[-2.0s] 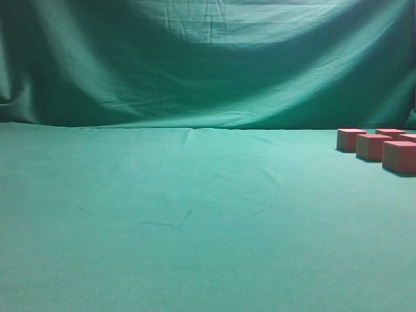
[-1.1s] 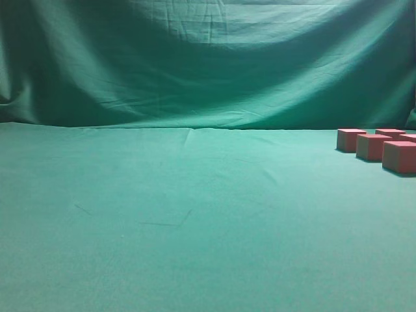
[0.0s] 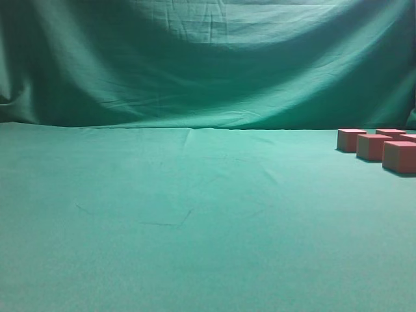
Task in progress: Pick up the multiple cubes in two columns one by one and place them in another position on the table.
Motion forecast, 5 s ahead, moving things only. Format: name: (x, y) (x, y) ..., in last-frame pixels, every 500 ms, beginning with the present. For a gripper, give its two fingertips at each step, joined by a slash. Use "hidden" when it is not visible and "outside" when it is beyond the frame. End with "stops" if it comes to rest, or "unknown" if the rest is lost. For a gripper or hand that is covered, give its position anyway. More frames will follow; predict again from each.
pink cube: hidden hidden hidden hidden hidden hidden hidden hidden hidden (404, 75) (307, 59)
black robot gripper: outside outside outside outside outside outside outside outside outside (384, 88)/(413, 84) (291, 69)/(315, 66)

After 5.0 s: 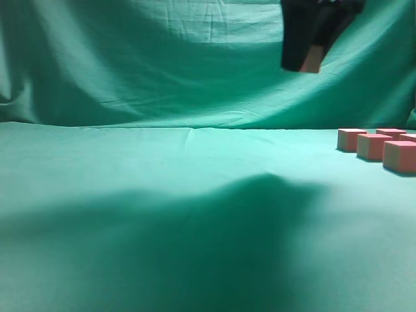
pink cube: (307, 59) (275, 104) (255, 134) (255, 139) (254, 145) (254, 149) stops
black robot gripper: (291, 69)/(315, 66) (261, 114)/(284, 110) (243, 137)/(266, 133) (241, 126)/(269, 121) (239, 114)/(271, 109) (238, 107)/(273, 102) outside outside outside outside outside

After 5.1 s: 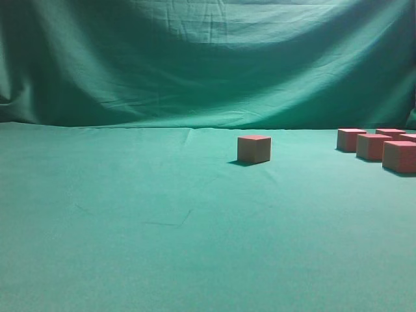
pink cube: hidden hidden (351, 7) (239, 43) (212, 116) (209, 136) (214, 145) stops
black robot gripper: outside outside outside (228, 48)/(246, 42) (204, 123)/(219, 117) (202, 142)/(215, 136) (208, 151)/(220, 144) (209, 153)/(221, 145) (210, 155)/(223, 148) (209, 149)/(225, 141) (203, 113)/(226, 100)

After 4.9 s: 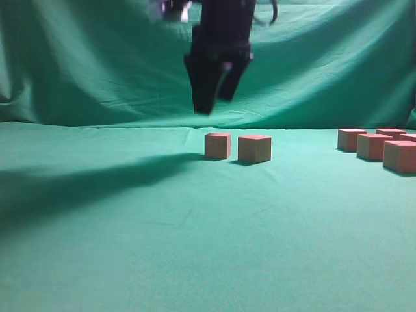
pink cube: hidden hidden hidden hidden hidden hidden hidden (323, 53) (242, 52) (189, 84) (176, 125)
black robot gripper: (203, 113)/(226, 100) outside outside outside outside outside (394, 161)/(404, 158) (323, 89)/(355, 82) (219, 62)/(257, 54) (169, 92)/(202, 87) (158, 133)/(188, 131)

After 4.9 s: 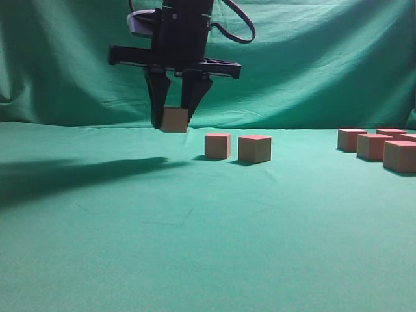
pink cube: (174, 120) (180, 141) (181, 145) stops
black robot gripper: (157, 127)/(187, 125) (163, 151)/(191, 148) (163, 154)/(192, 151) (144, 150)/(197, 147) (131, 88)/(181, 88) outside outside outside outside outside outside

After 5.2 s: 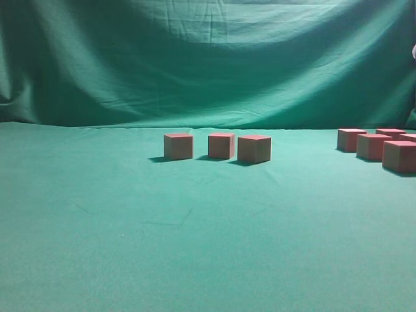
pink cube: hidden hidden hidden hidden (140, 131) (147, 143) (150, 153) stops
black robot gripper: outside outside outside outside (122, 138)/(157, 140) (129, 151)/(163, 151) (126, 162)/(172, 162) (116, 138)/(189, 137) (129, 70)/(200, 70) outside outside

